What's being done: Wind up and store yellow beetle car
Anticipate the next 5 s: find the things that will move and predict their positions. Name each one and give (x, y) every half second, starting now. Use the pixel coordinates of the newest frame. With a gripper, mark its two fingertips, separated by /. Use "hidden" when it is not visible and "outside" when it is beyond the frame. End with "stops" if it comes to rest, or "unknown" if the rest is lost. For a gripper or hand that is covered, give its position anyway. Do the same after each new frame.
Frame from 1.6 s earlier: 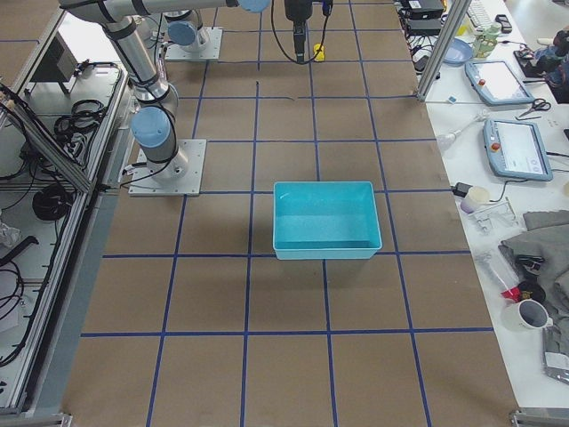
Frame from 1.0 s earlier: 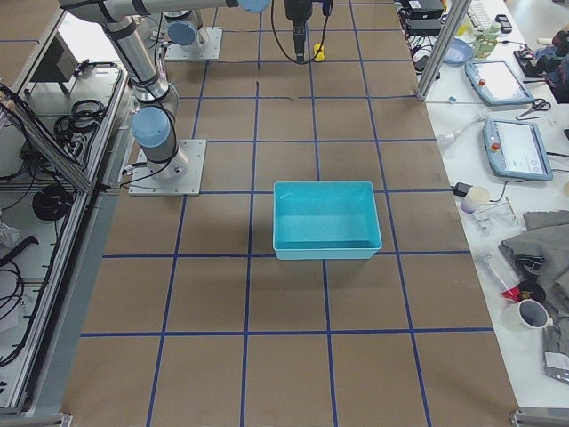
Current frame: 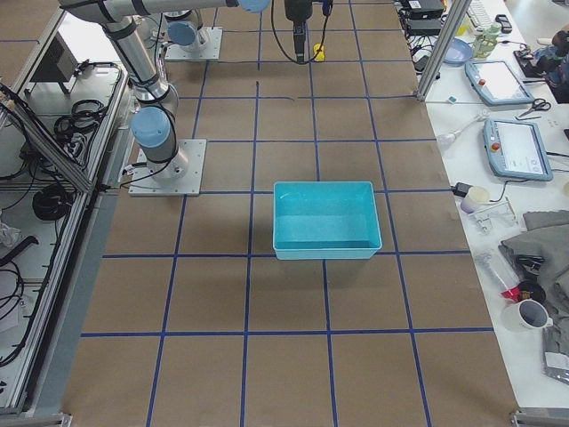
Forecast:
robot's left gripper: outside outside outside outside outside outside (314, 2)/(301, 9) (323, 25)/(305, 27) (327, 37)/(308, 36) (328, 44)/(310, 44) (329, 50)/(312, 50)

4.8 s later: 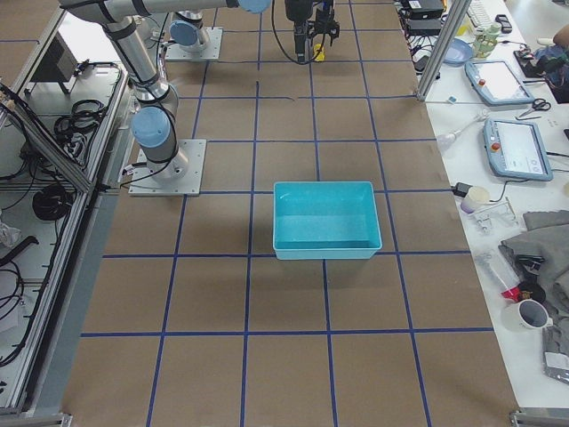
yellow toy car: (318, 52) (318, 52) (318, 52) (318, 51) (318, 47) (317, 43) (317, 41) (316, 40) (323, 72) (336, 126) (348, 173)
robot's left gripper: (330, 48)/(312, 48) (328, 51)/(312, 51) (325, 53)/(310, 53) (323, 54)/(310, 54) (321, 54)/(312, 53) (321, 48)/(313, 48) (319, 41)/(311, 40) (320, 36)/(308, 35) (323, 32)/(307, 32) (324, 30)/(307, 31) (321, 19)/(303, 21)

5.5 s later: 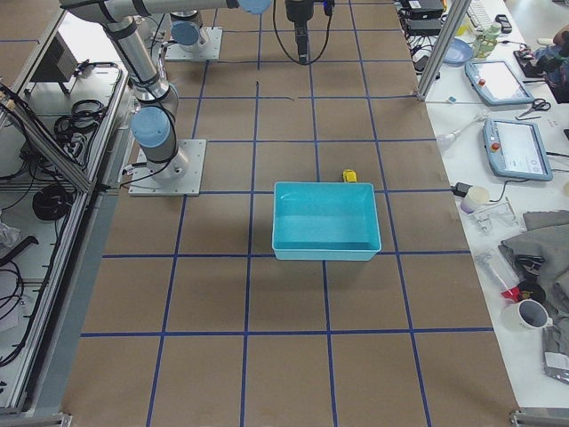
yellow toy car: (350, 179) (350, 179) (350, 179) (350, 179) (350, 179) (350, 179) (351, 176) (353, 171) (347, 179) (340, 188) (327, 209)
robot's left gripper: (316, 1)/(301, 5) outside outside outside outside stops
robot's right gripper: (302, 47)/(303, 63) (310, 61)/(313, 78) (322, 89)/(333, 105) (329, 121)/(350, 132) (335, 161)/(360, 163) (341, 177)/(364, 174) (339, 181)/(359, 179) (345, 174)/(357, 173) (345, 154)/(358, 153) (334, 182)/(347, 183) (316, 213)/(329, 215)

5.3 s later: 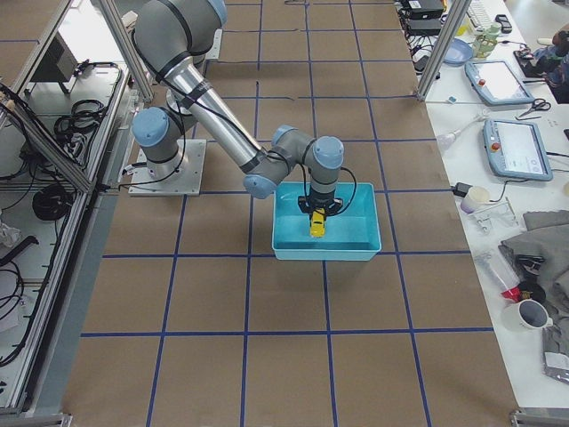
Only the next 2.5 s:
robot's right gripper: (311, 219)/(324, 220) (308, 212)/(330, 214) (308, 167)/(337, 177) (310, 97)/(333, 113) (307, 55)/(319, 72) (314, 44)/(321, 60)

